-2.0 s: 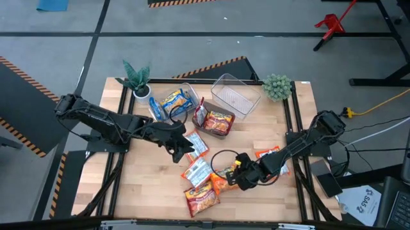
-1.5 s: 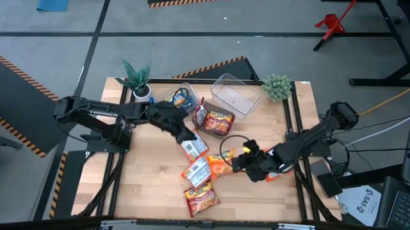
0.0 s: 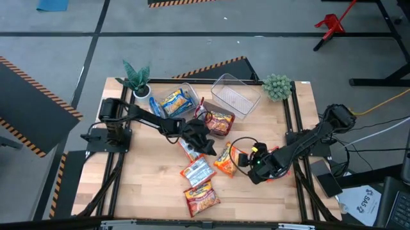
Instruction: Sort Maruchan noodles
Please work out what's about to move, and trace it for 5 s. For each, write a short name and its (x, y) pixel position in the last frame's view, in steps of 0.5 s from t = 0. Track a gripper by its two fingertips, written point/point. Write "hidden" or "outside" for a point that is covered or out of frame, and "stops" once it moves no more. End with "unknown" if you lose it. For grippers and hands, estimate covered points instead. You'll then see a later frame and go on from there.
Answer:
orange ramen packet, front label showing: (230, 159) (229, 159) (225, 158) (222, 157) (219, 160) (217, 161) (217, 161) (217, 162) (220, 154) (229, 131) (239, 93)
robot's left gripper: (211, 155)/(217, 155) (212, 154)/(218, 154) (212, 152)/(218, 153) (212, 154)/(218, 155) (211, 156)/(217, 157) (210, 158)/(216, 158) (216, 161)/(220, 161) (216, 164)/(219, 164) (216, 163)/(219, 162) (228, 135)/(229, 132) (238, 95)/(239, 92)
robot's right gripper: (239, 160)/(251, 162) (229, 160)/(239, 163) (229, 156)/(235, 158) (228, 159)/(228, 159) (224, 163)/(224, 163) (221, 162)/(221, 162) (221, 160)/(221, 160) (219, 161)/(223, 160) (226, 165)/(233, 162) (244, 167)/(251, 165) (247, 166)/(254, 164)

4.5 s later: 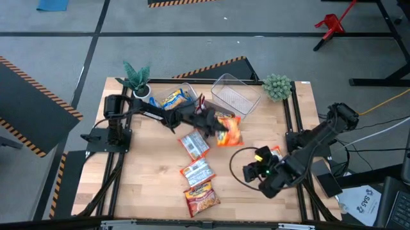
orange ramen packet, front label showing: (229, 131) (239, 93) (228, 76) (228, 79) (229, 82) (227, 87) (227, 88) (228, 90) stops
robot's left gripper: (228, 135)/(229, 132) (238, 95)/(239, 92) (226, 78)/(229, 78) (229, 77)/(232, 77) (226, 82)/(229, 85) (224, 87)/(227, 90) (224, 88)/(227, 92) (222, 78)/(225, 84) (222, 92)/(223, 95) (224, 103)/(222, 108) (215, 113)/(214, 118)
robot's right gripper: (244, 167)/(251, 165) (247, 166)/(254, 164) (247, 166)/(255, 163) (248, 167)/(255, 164) (248, 165)/(255, 163) (248, 165)/(256, 162) (248, 164)/(256, 162) (248, 164)/(256, 162) (257, 165)/(265, 162) (275, 174)/(284, 172) (238, 166)/(245, 166)

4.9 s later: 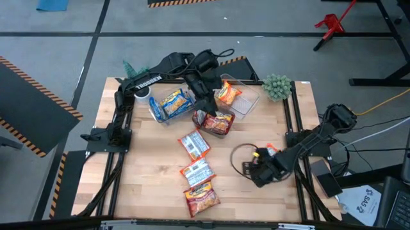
orange ramen packet: (269, 160) (259, 158) (249, 156) (240, 154) (237, 152) (234, 151) (230, 149) (229, 149) (228, 149) stops
robot's left gripper: (217, 112)/(216, 117) (213, 118)/(211, 123) (211, 119)/(209, 125) (208, 118)/(204, 125) stops
robot's right gripper: (248, 169)/(255, 169) (257, 156)/(265, 155) (265, 164)/(273, 164) (236, 152)/(243, 152) (245, 155)/(254, 155) (235, 151)/(246, 154) (234, 149)/(241, 150) (233, 149)/(240, 152) (229, 145)/(238, 150) (228, 144)/(237, 149) (230, 147)/(232, 149)

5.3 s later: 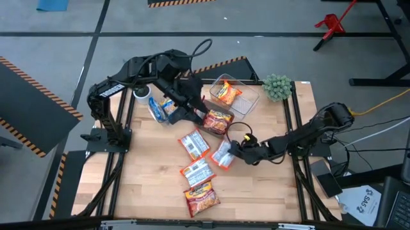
orange ramen packet: (224, 154) (218, 142) (222, 133) (223, 129) (221, 128) (219, 127) (217, 128) (218, 128) (220, 125) (221, 112) (221, 99)
robot's left gripper: (207, 114)/(203, 123) (202, 112)/(203, 117) (207, 120)/(208, 121) (211, 123)/(211, 123) (214, 125)/(214, 126) (217, 125)/(217, 125) (217, 127)/(218, 127) (217, 125)/(218, 126) (218, 123)/(218, 124) (218, 121)/(218, 121) (220, 100)/(220, 101)
robot's right gripper: (228, 151)/(229, 152) (225, 138)/(225, 138) (229, 127)/(230, 127) (227, 125)/(227, 125) (226, 124)/(227, 124) (225, 123)/(226, 123) (221, 123)/(222, 123) (220, 124)/(222, 123) (221, 126)/(225, 123) (226, 126)/(230, 123) (243, 123)/(247, 120)

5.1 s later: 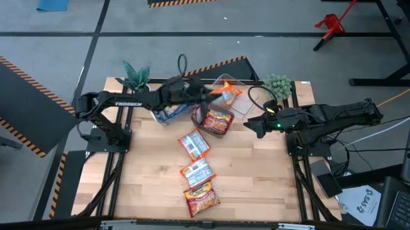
orange ramen packet: (222, 96) (230, 97) (238, 98) (240, 100) (240, 102) stops
robot's left gripper: (221, 93)/(222, 95) (236, 83)/(236, 85) (240, 90)/(240, 92) (238, 89)/(239, 90) (239, 98)/(240, 99) (244, 107)/(245, 112) (240, 102)/(241, 106) (237, 111)/(237, 111) (235, 104)/(235, 104) (230, 89)/(230, 89) (226, 87)/(226, 87)
robot's right gripper: (244, 124)/(248, 121) (247, 130)/(251, 126) (251, 132)/(256, 128) (251, 131)/(256, 128) (251, 131)/(256, 128) (251, 131)/(256, 128) (251, 131)/(256, 127) (250, 129)/(256, 125) (247, 116)/(255, 115) (241, 110)/(246, 109) (247, 107)/(247, 106)

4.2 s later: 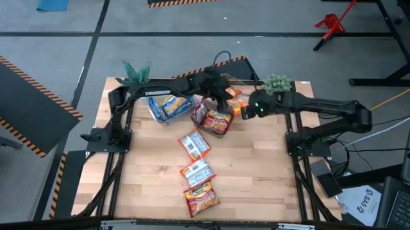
orange ramen packet, white back showing: (194, 145) (194, 145) (194, 145) (194, 145) (194, 145) (194, 145) (194, 145) (194, 145) (195, 145) (202, 152) (206, 153)
orange ramen packet, white back showing: (198, 172) (198, 172) (198, 172) (198, 172) (198, 172) (198, 172) (198, 172) (198, 172) (198, 172) (203, 179) (204, 181)
red ramen packet: (201, 198) (201, 198) (201, 198) (201, 198) (201, 198) (201, 198) (201, 198) (201, 198) (201, 198) (201, 205) (201, 208)
robot's left gripper: (233, 98)/(233, 98) (227, 86)/(227, 86) (226, 87)/(226, 87) (223, 90)/(223, 90) (223, 90)/(223, 90) (220, 98)/(220, 98) (180, 136)/(180, 136) (188, 142)/(189, 146) (186, 136)/(190, 143) (193, 148)/(196, 154) (196, 152)/(196, 154)
robot's right gripper: (246, 112)/(253, 110) (243, 109)/(244, 108) (249, 104)/(249, 104) (245, 94)/(245, 94) (243, 106)/(243, 106) (239, 100)/(239, 100) (248, 95)/(249, 94) (244, 110)/(253, 103) (243, 116)/(252, 109) stops

